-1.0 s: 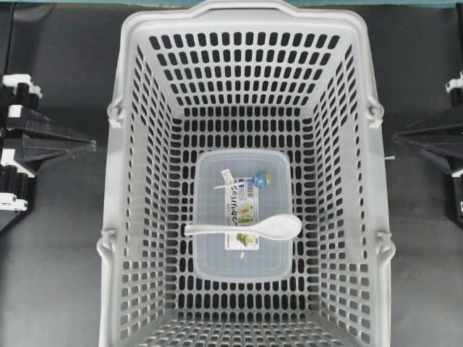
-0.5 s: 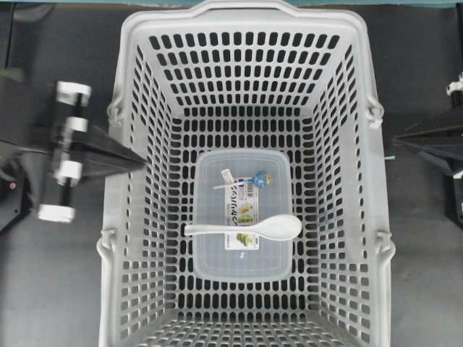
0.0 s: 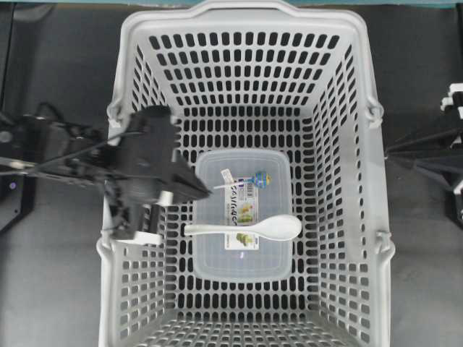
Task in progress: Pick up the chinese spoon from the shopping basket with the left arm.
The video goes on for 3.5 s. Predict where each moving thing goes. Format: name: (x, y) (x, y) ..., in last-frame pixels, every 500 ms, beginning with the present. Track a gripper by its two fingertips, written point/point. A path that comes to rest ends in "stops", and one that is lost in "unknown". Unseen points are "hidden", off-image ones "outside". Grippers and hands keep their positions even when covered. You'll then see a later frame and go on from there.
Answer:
white chinese spoon: (250, 228) (250, 228) (252, 227) (255, 226) (257, 224) (275, 198) stops
left gripper: (211, 191)/(209, 195) (235, 219)/(231, 241) (235, 220)/(231, 237) (235, 221)/(232, 234) (234, 222)/(233, 230) (242, 195)/(241, 205) stops
right gripper: (385, 149)/(385, 154) (388, 137)/(397, 180) (390, 136)/(398, 179) (392, 136)/(399, 179) (394, 136)/(400, 178) (397, 134)/(404, 177) stops

